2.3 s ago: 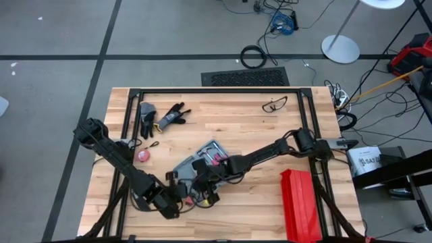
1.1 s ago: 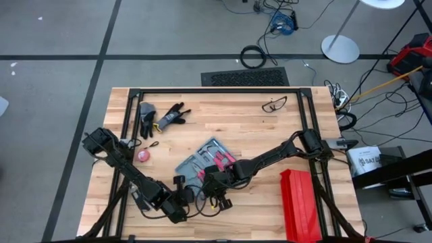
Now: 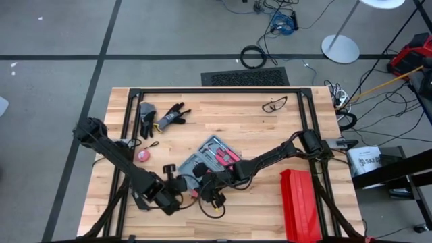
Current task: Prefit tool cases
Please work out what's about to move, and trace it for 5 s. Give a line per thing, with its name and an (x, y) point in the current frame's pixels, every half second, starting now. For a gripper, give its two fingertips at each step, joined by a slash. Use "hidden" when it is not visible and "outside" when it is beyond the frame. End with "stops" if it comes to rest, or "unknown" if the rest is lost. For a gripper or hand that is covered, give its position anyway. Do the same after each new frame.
hex key set in pink holder: (194, 194) (194, 193) (195, 193) (196, 190) (197, 189) (197, 189) (197, 189) (197, 189) (199, 187) stops
robot's left gripper: (184, 187)/(184, 187) (188, 172)/(188, 172) (190, 171)/(190, 171) (191, 171)/(191, 171) (193, 192)/(193, 192) (186, 196)/(189, 201) (191, 190)/(193, 195) (194, 187)/(196, 191) (195, 186)/(198, 190) (199, 184)/(202, 188) (200, 185)/(202, 189)
robot's right gripper: (196, 190)/(196, 190) (201, 198)/(198, 194) (199, 200)/(195, 197) (201, 195)/(197, 192) (207, 188)/(204, 182) (245, 165)/(245, 158) (259, 162)/(261, 154) (262, 166)/(265, 158) (263, 168)/(265, 160) (261, 165)/(264, 158) (235, 161)/(236, 157)

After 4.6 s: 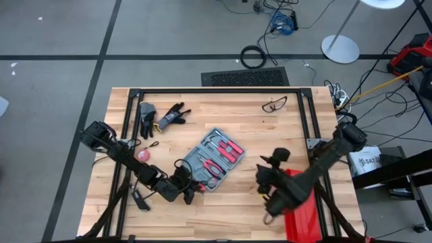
hex key set in pink holder: (201, 188) (202, 189) (202, 189) (204, 190) (206, 191) (209, 188) (206, 180) (202, 177) stops
robot's left gripper: (200, 184)/(202, 187) (200, 185)/(202, 189) (200, 186)/(202, 190) (206, 186)/(208, 190) (208, 187)/(210, 189) (212, 187)/(212, 188) (208, 176)/(208, 177) (202, 173)/(203, 173) (201, 175)/(201, 175) stops
robot's right gripper: (258, 163)/(262, 156) (232, 160)/(232, 157) (230, 162)/(231, 159) (228, 163)/(229, 160) (227, 164)/(227, 161) (227, 164)/(227, 162) (227, 167)/(228, 164) (221, 163)/(222, 161) (220, 163)/(222, 160) (220, 163)/(221, 160) (214, 166)/(214, 163)

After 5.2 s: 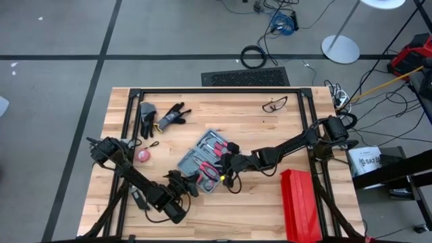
open gray tool case with pink tools: (209, 161) (208, 162) (207, 163) (207, 163) (207, 164) (206, 165) (204, 166) (202, 168) (200, 170) (198, 172) (197, 173)
hex key set in pink holder: (199, 179) (197, 179) (196, 179) (194, 179) (195, 180) (194, 181) (190, 182) (188, 184) (185, 186) (183, 189) (181, 190)
robot's left gripper: (197, 175)/(198, 176) (197, 176)/(199, 177) (199, 181)/(201, 182) (194, 181)/(196, 182) (195, 182)/(197, 183) (194, 183)/(199, 184) (189, 183)/(195, 184) (187, 185)/(193, 185) (183, 189)/(190, 189) (179, 192)/(186, 193) (174, 184)/(181, 185)

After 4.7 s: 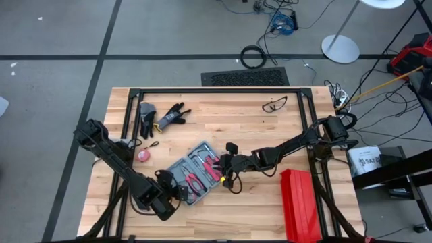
open gray tool case with pink tools: (197, 173) (197, 173) (197, 173) (197, 173) (198, 171) (200, 168) (202, 168) stops
robot's left gripper: (176, 191)/(184, 192) (174, 168)/(180, 171) (174, 161)/(176, 163) (169, 160)/(169, 160) (169, 161)/(169, 161) (174, 170)/(174, 170) (174, 167)/(174, 167) (175, 164)/(175, 164) (176, 163)/(176, 163) (178, 172)/(178, 172) (180, 179)/(180, 179)
robot's right gripper: (213, 167)/(213, 164) (207, 174)/(207, 171) (185, 198)/(185, 198) (177, 189)/(177, 189) (179, 189)/(179, 189) (181, 182)/(181, 182) (185, 176)/(185, 176) (190, 173)/(190, 173) (189, 177)/(189, 177) (202, 165)/(202, 165) (210, 166)/(210, 166)

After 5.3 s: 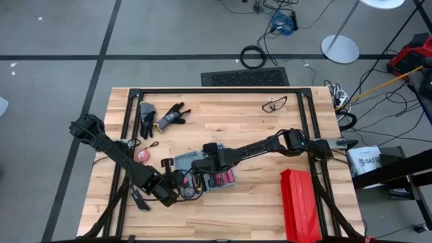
robot's left gripper: (180, 179)/(180, 179) (180, 181)/(180, 181) (181, 179)/(181, 179) (184, 178)/(184, 178) (178, 181)/(178, 181) (182, 179)/(182, 179) (185, 177)/(185, 177) (191, 180)/(191, 180) (188, 179)/(188, 179) (182, 184)/(182, 184) (188, 189)/(188, 189)

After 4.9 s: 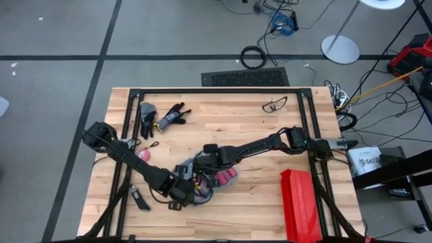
robot's left gripper: (185, 187)/(185, 187) (190, 190)/(190, 190) (192, 186)/(192, 186) (193, 191)/(193, 191) (192, 192)/(192, 192) (192, 187)/(192, 187) (174, 172)/(174, 172) (175, 171)/(175, 171) stops
robot's right gripper: (208, 169)/(208, 169) (209, 169)/(209, 169) (207, 169)/(207, 169) (208, 169)/(208, 169) (208, 170)/(208, 170) (205, 170)/(205, 170) (202, 171)/(202, 171) (186, 189)/(186, 189) stops

